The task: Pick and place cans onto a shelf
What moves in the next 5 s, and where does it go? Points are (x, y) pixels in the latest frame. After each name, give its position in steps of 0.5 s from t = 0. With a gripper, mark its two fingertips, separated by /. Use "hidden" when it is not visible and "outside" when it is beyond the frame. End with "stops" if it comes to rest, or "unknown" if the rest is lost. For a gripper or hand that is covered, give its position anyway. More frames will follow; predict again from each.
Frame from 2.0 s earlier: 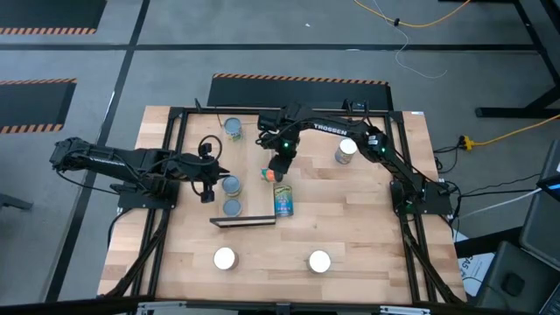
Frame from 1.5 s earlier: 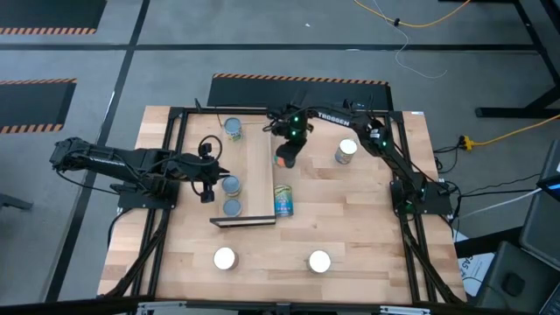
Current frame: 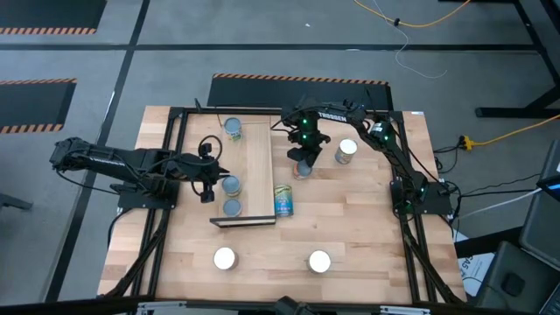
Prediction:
robot's left gripper: (230, 173)/(230, 175) (230, 173)/(230, 175) (230, 173)/(230, 175) (230, 173)/(230, 175) (230, 173)/(230, 175) (230, 173)/(230, 176) (238, 169)/(238, 171) (239, 169)/(239, 172) (242, 174)/(243, 177) stops
robot's right gripper: (310, 167)/(311, 166) (307, 169)/(309, 168) (308, 169)/(309, 168) (309, 168)/(310, 168) (307, 169)/(311, 167) (307, 168)/(311, 165) (309, 152)/(311, 147) (307, 161)/(308, 155) (299, 169)/(298, 163) (301, 176)/(301, 170) (304, 177)/(303, 171)

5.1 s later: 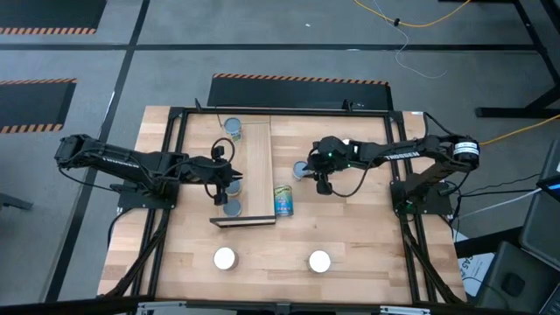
small can with orange and teal label: (300, 171) (299, 171) (299, 169) (282, 160) (263, 167) (260, 171) stops
robot's left gripper: (243, 175)/(243, 178) (243, 175)/(243, 178) (243, 175)/(243, 178) (243, 175)/(243, 178) (243, 175)/(243, 178) (243, 175)/(243, 178) (243, 175)/(243, 178) (243, 175)/(243, 178) (243, 175)/(243, 178) (245, 175)/(245, 177) (255, 167)/(256, 175)
robot's right gripper: (303, 177)/(303, 171) (301, 179)/(300, 173) (299, 176)/(299, 175) (282, 165)/(282, 165) (265, 174)/(265, 174) (263, 177)/(263, 176) (263, 177)/(263, 176) (263, 178)/(263, 177) (263, 179)/(262, 176) (264, 174)/(263, 171) (292, 167)/(291, 164)

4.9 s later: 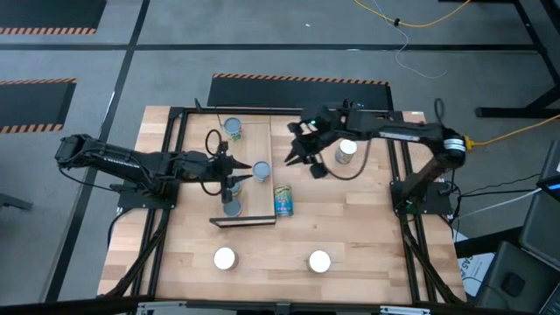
small can with orange and teal label: (261, 171) (261, 171) (262, 171) (262, 171) (263, 171) (257, 166) (245, 159) (235, 153) (233, 153) (232, 154) (230, 157)
robot's left gripper: (252, 168)/(253, 175) (268, 170)/(268, 178) (267, 174)/(266, 181) (262, 173)/(262, 179) (262, 174)/(262, 180) (262, 177)/(262, 177) (256, 174)/(256, 174) (236, 157)/(236, 157) (238, 159)/(238, 159) (234, 162)/(234, 162) (233, 161)/(233, 163)
robot's right gripper: (286, 167)/(285, 164) (304, 176)/(303, 173) stops

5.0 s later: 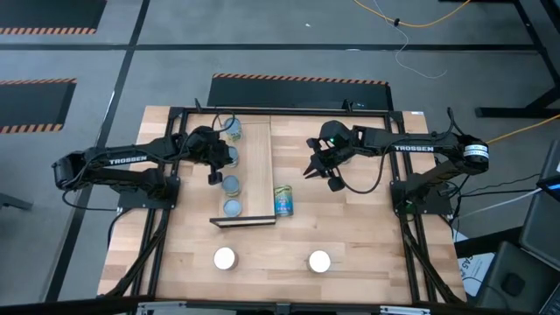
robot's right gripper: (305, 178)/(304, 175) (306, 178)/(304, 175) (306, 179)/(305, 176) (313, 173)/(312, 170) (316, 170)/(315, 166) (311, 163)/(311, 159) (302, 168)/(301, 155) (289, 184)/(285, 175) (287, 190)/(283, 181) (288, 193)/(284, 185) (288, 196)/(285, 192)

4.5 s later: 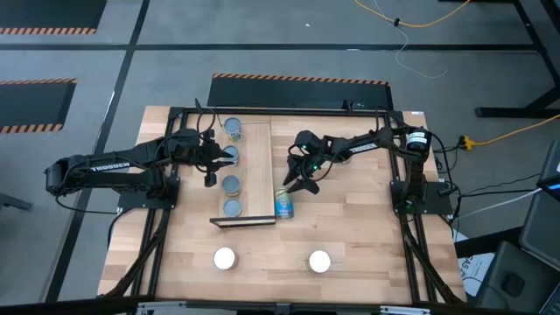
tall can with blue and green label: (283, 204) (282, 205) (281, 207) (280, 208) (279, 208) (280, 206) (280, 199) (283, 196) (286, 195) (290, 194) (290, 192)
robot's right gripper: (288, 193)/(284, 185) (288, 196)/(285, 192) (287, 195)/(286, 193) (286, 194)/(286, 194) (286, 194)/(286, 194) (288, 195)/(288, 195) (288, 192)/(288, 192) (288, 200)/(288, 200) (287, 202)/(287, 202) (292, 190)/(292, 190) (295, 196)/(295, 196)

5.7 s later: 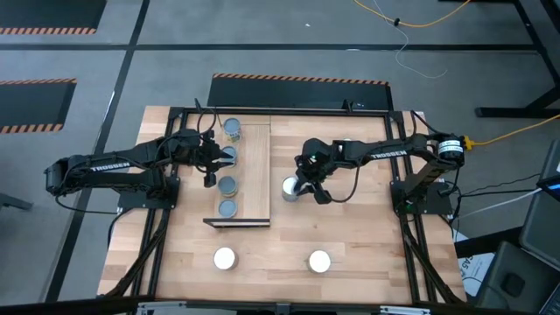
tall can with blue and green label: (291, 189) (291, 189) (291, 189) (291, 189) (291, 189) (291, 189) (291, 189) (291, 189) (278, 163) (264, 140) (256, 133)
robot's right gripper: (297, 196)/(294, 191) (290, 195)/(288, 188) (292, 198)/(291, 191) (291, 198)/(291, 191) (291, 199)/(291, 192) (292, 200)/(291, 193) (292, 197)/(292, 196) (292, 196)/(292, 195) (280, 172)/(280, 172) (267, 142)/(267, 142) (257, 135)/(257, 135)

